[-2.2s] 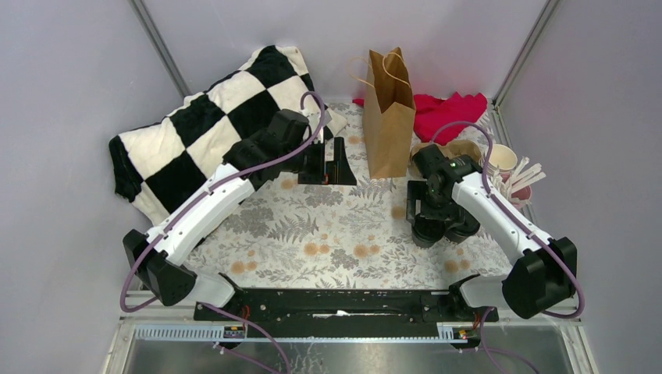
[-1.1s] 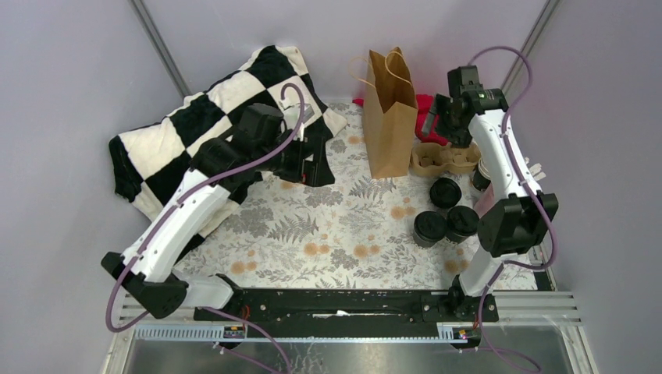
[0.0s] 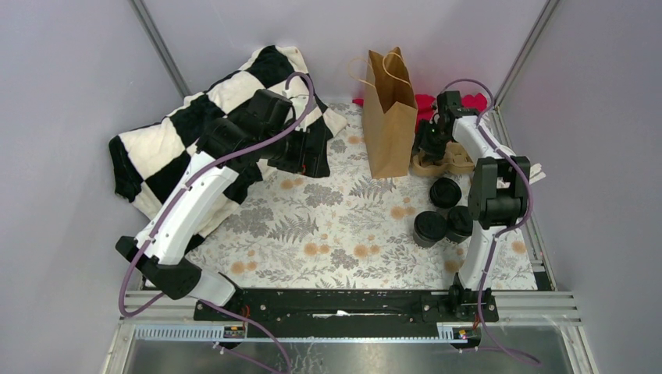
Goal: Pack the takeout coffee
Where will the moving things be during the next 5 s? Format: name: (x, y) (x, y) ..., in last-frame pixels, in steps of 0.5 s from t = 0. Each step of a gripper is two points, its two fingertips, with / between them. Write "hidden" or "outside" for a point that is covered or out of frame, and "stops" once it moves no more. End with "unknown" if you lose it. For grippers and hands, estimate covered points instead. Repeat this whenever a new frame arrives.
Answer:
brown pulp cup carrier: (446, 158) (446, 158) (446, 158) (447, 158) (450, 158) (451, 162) (457, 134) (428, 91) (346, 125) (316, 170) (315, 178)
robot's left gripper: (298, 166)/(328, 172) (298, 166)/(328, 172) (297, 167)/(328, 173) (297, 166)/(327, 173) (297, 166)/(327, 173) (298, 167)/(327, 173) (297, 166)/(327, 173) (300, 152)/(331, 154) (265, 123)/(293, 109) (289, 152)/(307, 140) (296, 172)/(306, 167)
robot's right gripper: (411, 156)/(423, 160) (411, 156)/(421, 160) (413, 156)/(419, 158) (414, 157)/(419, 159) (419, 154)/(424, 155) (422, 159)/(426, 160) (427, 137)/(432, 137) (413, 85)/(418, 84) (320, 155)/(323, 151) (309, 206)/(311, 202) (310, 206)/(312, 201)

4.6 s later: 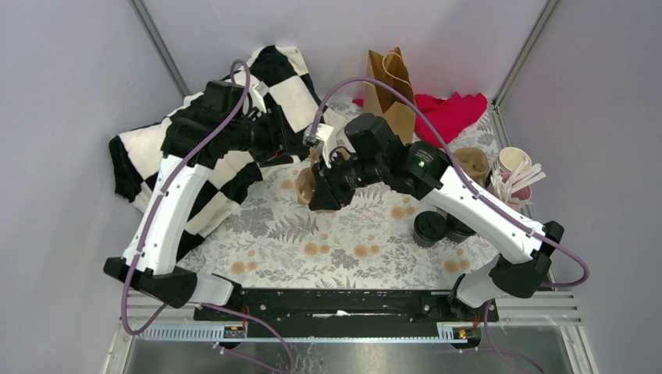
brown pulp cup carrier: (316, 178) (314, 178) (314, 177) (311, 169) (313, 169) (313, 168) (309, 164) (305, 161) (304, 161) (303, 161) (310, 156)
robot's left gripper: (294, 159)/(308, 151) (299, 176)/(308, 172) (306, 176)/(306, 176) (298, 169)/(298, 169) (300, 170)/(300, 170) (296, 169)/(296, 169) (294, 165)/(294, 165) (294, 165)/(294, 165) (293, 165)/(293, 165) (292, 165)/(293, 165) (276, 153)/(295, 147)
robot's right gripper: (310, 206)/(312, 202) (309, 207)/(311, 203) (305, 210)/(309, 204) (299, 193)/(324, 178) (327, 161)/(345, 146) (311, 148)/(337, 152) (306, 154)/(321, 162) (304, 154)/(320, 162) (301, 156)/(315, 162) (302, 156)/(312, 160) (303, 154)/(314, 157)

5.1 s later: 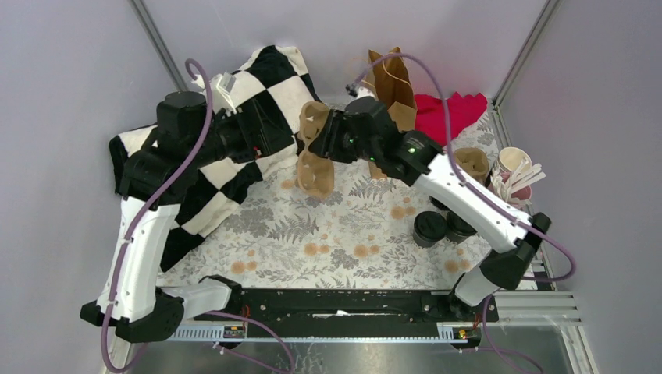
brown paper bag: (389, 116) (389, 116) (389, 116) (389, 116) (356, 117) (319, 194) (311, 202) (305, 207) stops
brown pulp cup carrier: (316, 151) (457, 112) (486, 130) (482, 138) (466, 142) (412, 150) (379, 159) (349, 169) (341, 183) (356, 202) (350, 210)
robot's left gripper: (269, 145)/(293, 139) (319, 115)/(342, 105) (353, 99)/(368, 88) (366, 76)/(367, 74) (353, 63)/(353, 63) (342, 140)/(342, 140) (337, 171)/(337, 171) (332, 167)/(332, 167) (328, 169)/(328, 169) (329, 163)/(329, 163) (334, 174)/(334, 174)
robot's right gripper: (311, 147)/(322, 149) (444, 107)/(459, 109) (476, 129)/(491, 131) (470, 136)/(485, 138) (457, 141)/(471, 142) (403, 148)/(416, 147) (387, 159)/(398, 161) (348, 164)/(356, 167) (340, 175)/(346, 182) (356, 196)/(363, 203) (347, 205)/(355, 211)

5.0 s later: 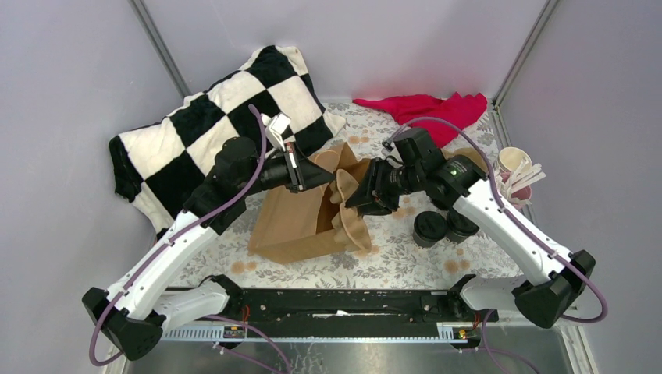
brown paper bag: (307, 209) (307, 210) (309, 210) (314, 211) (316, 211) (321, 212) (335, 205) (354, 205) (352, 210) (346, 219) (341, 220)
brown pulp cup carrier: (350, 211) (353, 202) (352, 195) (358, 199) (349, 187) (355, 189) (362, 179) (362, 179) (355, 196) (348, 208) (345, 210)
robot's left gripper: (335, 175)/(335, 175) (335, 182)/(335, 182) (336, 178)/(336, 178) (339, 174)/(339, 174) (340, 177)/(340, 177) (342, 172)/(342, 172) (358, 151)/(358, 151) (348, 163)/(348, 163) (332, 182)/(332, 182) (324, 187)/(324, 187) (315, 187)/(315, 187)
robot's right gripper: (347, 205)/(355, 211) (353, 197)/(361, 204) (351, 188)/(357, 197) (357, 192)/(364, 201) (347, 179)/(354, 187) (359, 185)/(368, 191) (355, 178)/(365, 183) (363, 177)/(375, 181) (348, 197)/(360, 199) (342, 207)/(354, 208) (339, 207)/(352, 209)

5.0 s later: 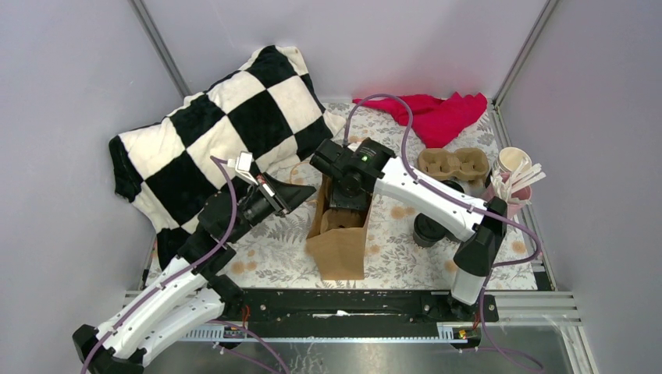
brown paper bag: (340, 220) (343, 220) (347, 218) (349, 213) (349, 211) (349, 211) (341, 189) (330, 180) (320, 174) (326, 188) (325, 200)
brown pulp cup carrier: (344, 210) (346, 209) (348, 207) (348, 207) (348, 207) (348, 208) (337, 197) (328, 189) (317, 187) (329, 203) (330, 211)
robot's left gripper: (315, 187)/(315, 187) (316, 186)/(316, 186) (318, 184)/(318, 184) (317, 183)/(317, 183) (320, 177)/(320, 177) (320, 178)/(320, 178) (314, 158)/(314, 158) (291, 138)/(291, 138) (286, 128)/(286, 128) (286, 163)/(286, 163) (285, 174)/(285, 174)
robot's right gripper: (339, 207)/(352, 209) (340, 207)/(354, 208) (343, 213)/(359, 214) (322, 189)/(351, 189) (326, 168)/(357, 167) (330, 166)/(349, 165) (330, 144)/(330, 144) (347, 129)/(347, 129) (341, 124)/(341, 124) (355, 136)/(355, 136) (366, 154)/(368, 159)

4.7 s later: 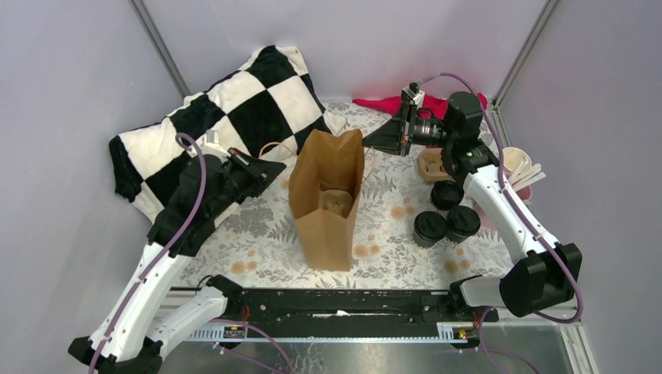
brown paper bag: (327, 198) (323, 202) (322, 202) (321, 202) (322, 203) (326, 204) (331, 207) (335, 209) stops
robot's left gripper: (284, 164)/(284, 164) (285, 169)/(292, 159) (274, 164)/(293, 149) (271, 162)/(281, 154) (272, 159)/(273, 158) (285, 183)/(285, 183) (292, 186)/(292, 186) (299, 178)/(299, 178) stops
robot's right gripper: (362, 141)/(362, 142) (367, 149)/(374, 157) (338, 159)/(361, 162) (303, 164)/(330, 160) (332, 162)/(332, 162) (350, 166)/(350, 166) (356, 172)/(356, 173) (347, 178)/(359, 180) (370, 176)/(393, 172) (425, 184)/(461, 191) (415, 209)/(446, 221)

